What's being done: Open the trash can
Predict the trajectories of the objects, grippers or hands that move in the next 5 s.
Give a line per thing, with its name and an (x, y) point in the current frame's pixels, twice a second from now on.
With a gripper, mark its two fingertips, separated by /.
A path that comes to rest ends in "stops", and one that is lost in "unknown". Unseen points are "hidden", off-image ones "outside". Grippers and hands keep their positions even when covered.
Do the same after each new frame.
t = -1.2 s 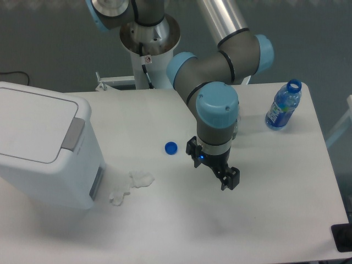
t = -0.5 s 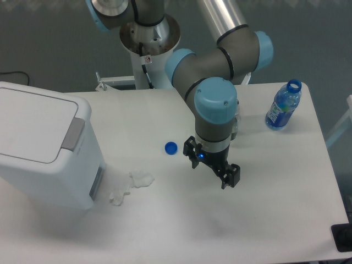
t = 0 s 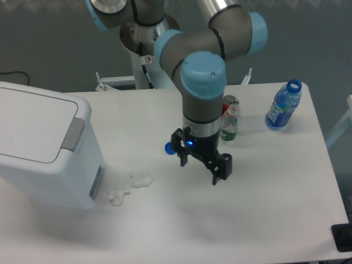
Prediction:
white trash can lid: (33, 124) (33, 124) (33, 124) (33, 124) (33, 124) (33, 124) (33, 124) (33, 124) (33, 124) (17, 109) (5, 97)
gripper: (219, 181)/(190, 164) (148, 169)/(140, 165) (107, 157)/(107, 157) (83, 138)/(83, 138) (70, 134)/(70, 134) (72, 137)/(72, 137) (72, 137)/(72, 137) (72, 138)/(72, 138) (73, 140)/(73, 140) (73, 140)/(73, 140) (76, 137)/(76, 137)

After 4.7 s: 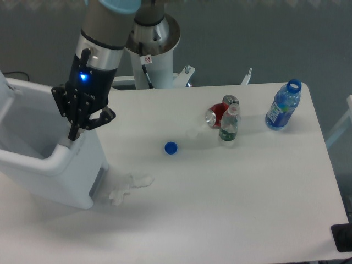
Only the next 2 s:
gripper: (74, 138)/(74, 138) (85, 137)/(84, 136) (142, 150)/(104, 133) (187, 172)/(155, 158) (209, 178)/(182, 160)

